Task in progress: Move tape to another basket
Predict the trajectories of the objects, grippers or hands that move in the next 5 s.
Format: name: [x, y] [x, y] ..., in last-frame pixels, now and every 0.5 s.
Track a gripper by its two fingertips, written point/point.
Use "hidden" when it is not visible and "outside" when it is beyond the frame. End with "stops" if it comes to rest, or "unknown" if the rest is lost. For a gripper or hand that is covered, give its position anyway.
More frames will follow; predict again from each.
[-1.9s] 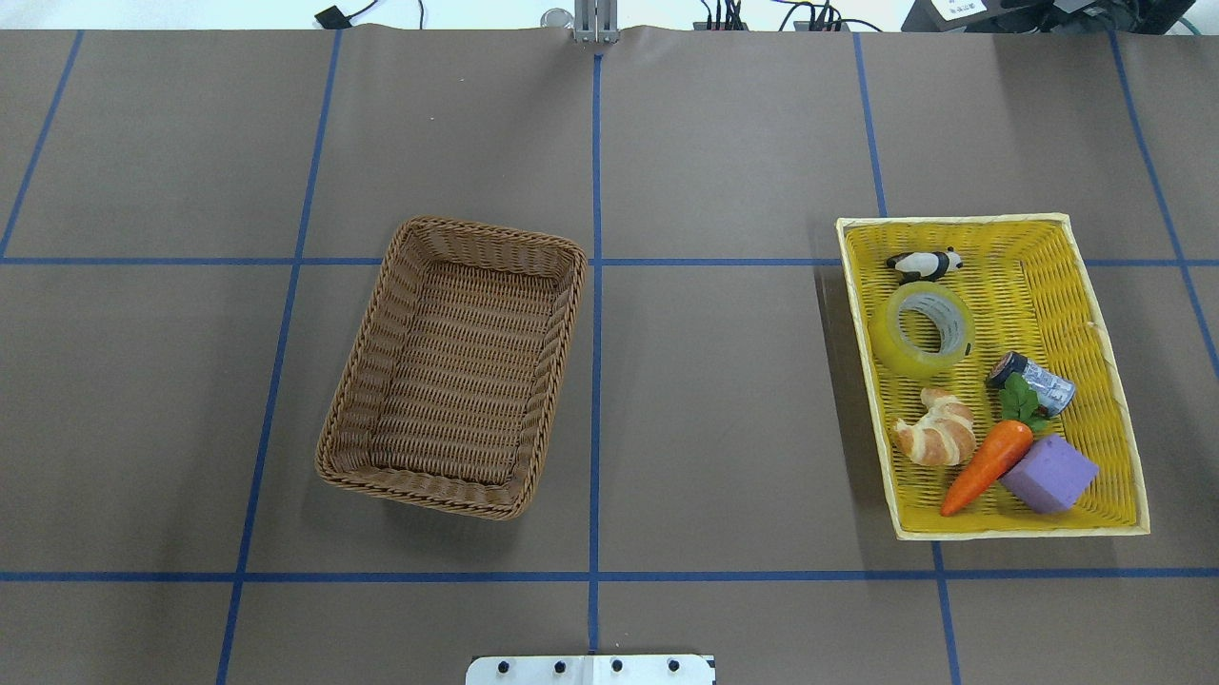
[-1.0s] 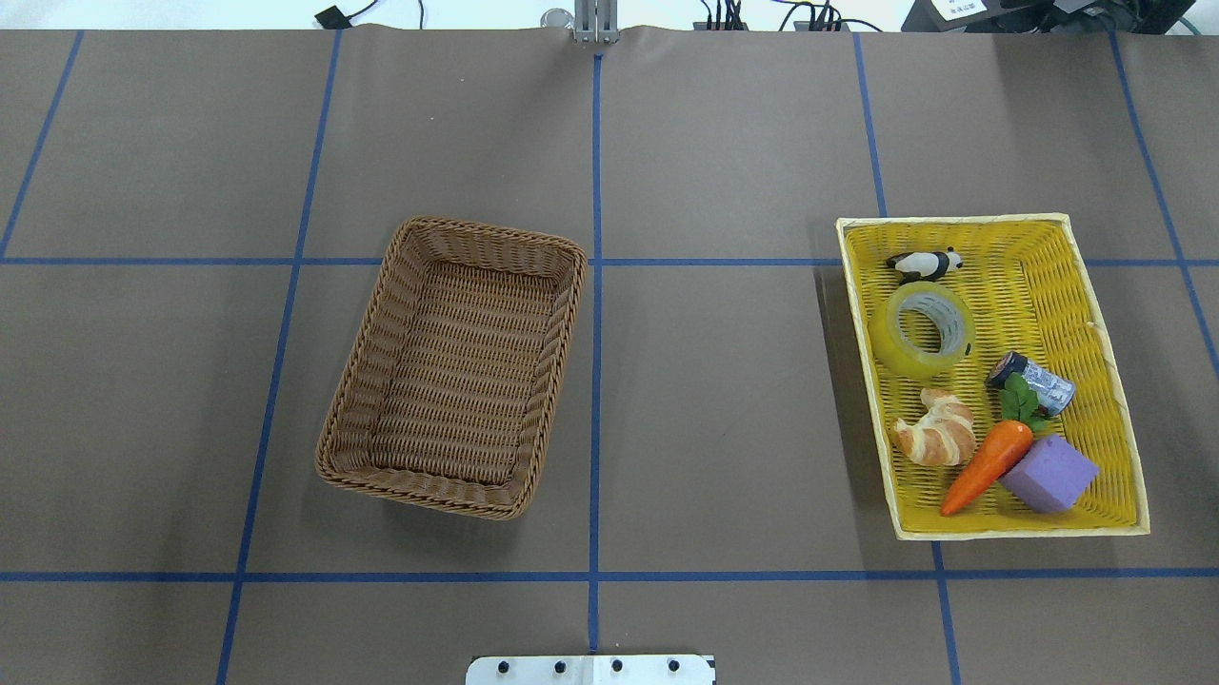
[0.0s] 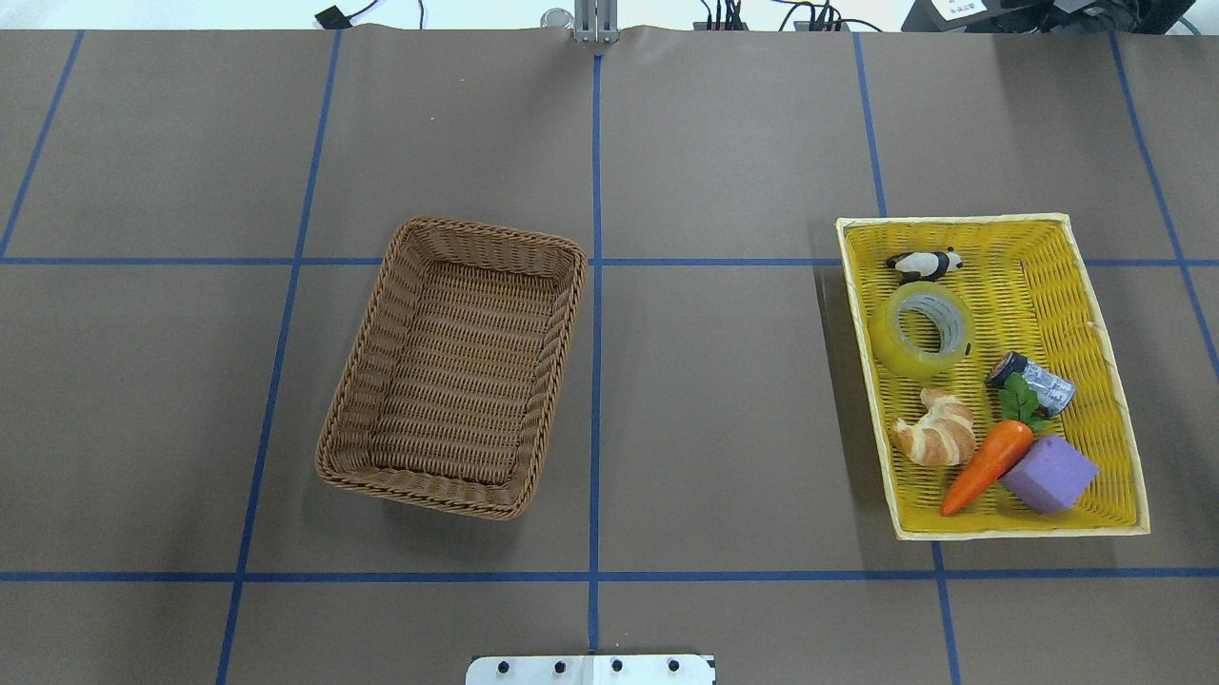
yellow tape roll: [922, 329] [922, 329] [922, 329] [922, 329] [922, 329] [922, 329] [922, 329] [917, 328] [913, 308] [881, 265] [795, 216]
robot's right gripper: outside outside [1153, 186]/[1212, 157] [964, 248]/[1011, 217] [918, 291]/[962, 261] [919, 309]/[965, 282] [932, 316]/[978, 290] [938, 315]/[964, 300] [936, 311]/[946, 305] [916, 261]/[926, 258] [829, 208]/[841, 210]

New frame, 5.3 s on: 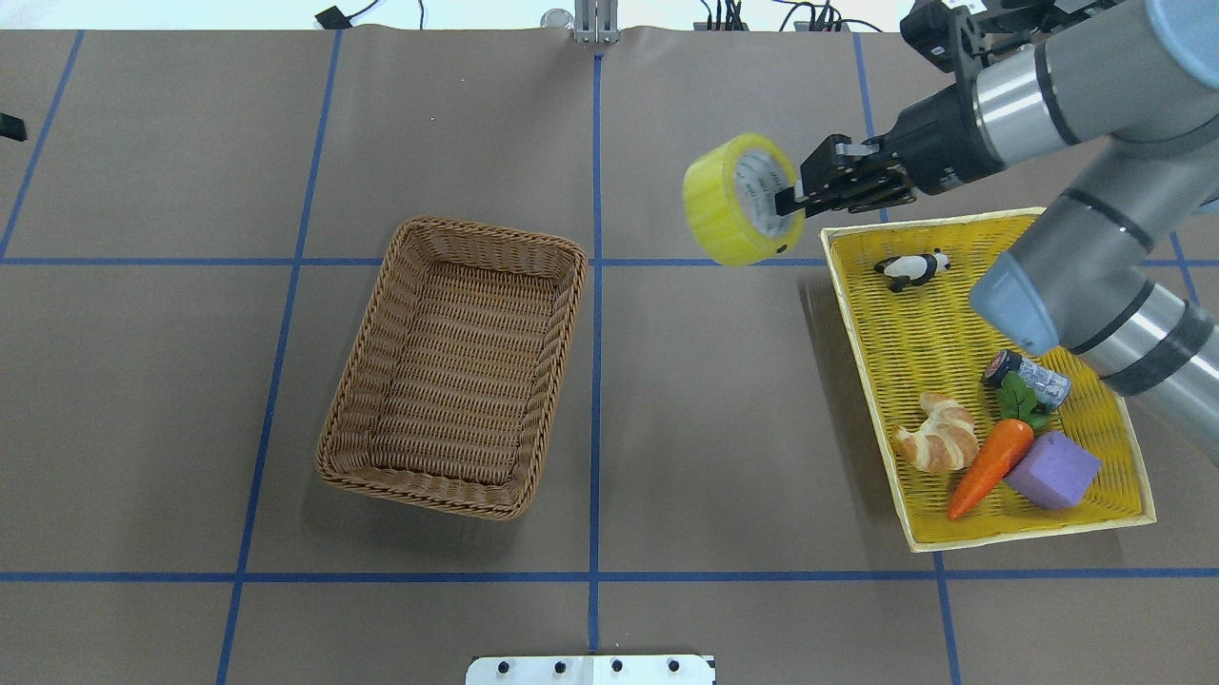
yellow tape roll: [743, 200] [648, 230] [556, 258] [525, 249] [512, 252] [509, 255] [507, 256] [506, 260] [502, 266] [501, 267] [511, 276]
robot's left gripper: [7, 160]/[64, 125] [215, 163]/[254, 98] [320, 177]/[348, 89] [387, 186]/[391, 76] [435, 204]/[406, 80] [479, 241]/[455, 118] [509, 248]/[487, 131] [523, 219]/[512, 163] [520, 213]/[515, 184] [522, 216]/[518, 189] [537, 243]/[545, 226]
robot's right gripper: [747, 216]/[759, 221] [623, 281]/[632, 291] [589, 280]/[597, 291] [558, 275]/[567, 287] [549, 278]/[558, 290] [548, 279]/[556, 291] [546, 283]/[556, 295] [545, 281]/[557, 297] [556, 270]/[589, 314] [699, 243]/[731, 270] [860, 131]/[898, 150]

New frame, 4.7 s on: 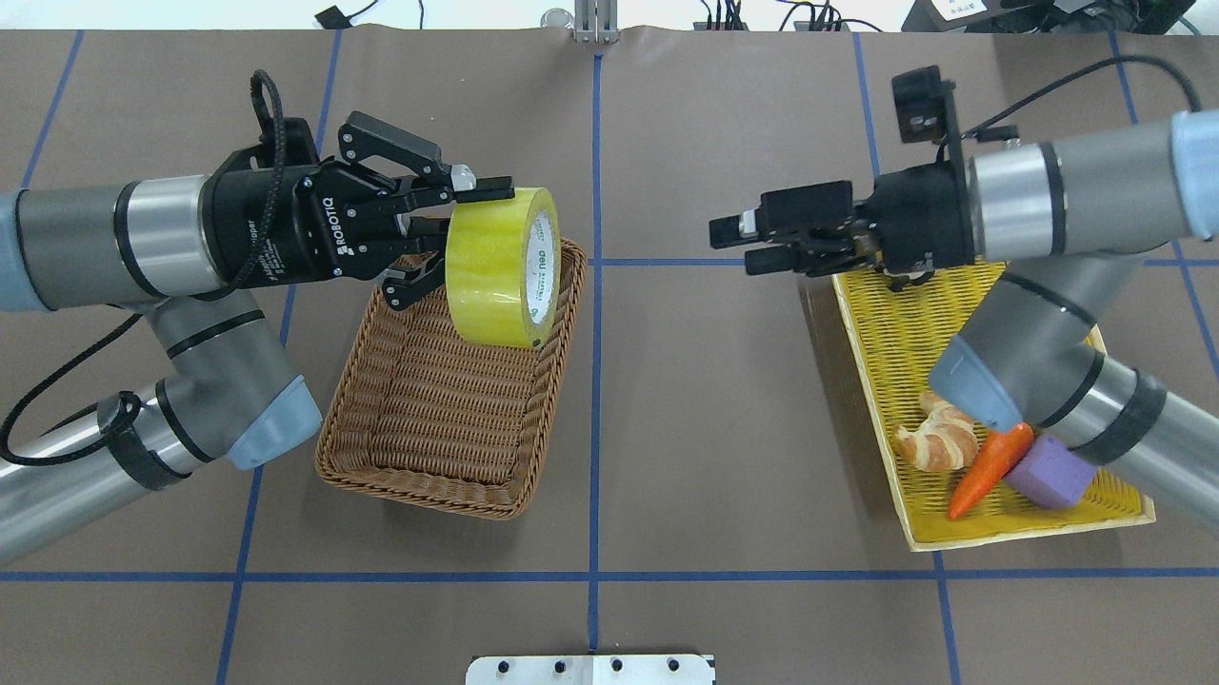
yellow tape roll: [503, 266] [500, 289] [421, 343] [421, 382] [427, 382] [433, 379] [458, 384] stops
robot's left gripper: [534, 227]/[534, 203] [520, 255]/[532, 241] [460, 312]/[478, 304] [457, 365]/[476, 361] [462, 371]/[479, 368] [464, 369]/[481, 366] [420, 340]/[486, 333] [223, 208]/[310, 216] outside/[23, 190] outside outside
robot's right gripper: [775, 189]/[808, 212] [907, 99]/[950, 116] [997, 66]/[1057, 68] [1117, 99]/[1188, 67] [1212, 144]/outside outside outside outside outside outside outside

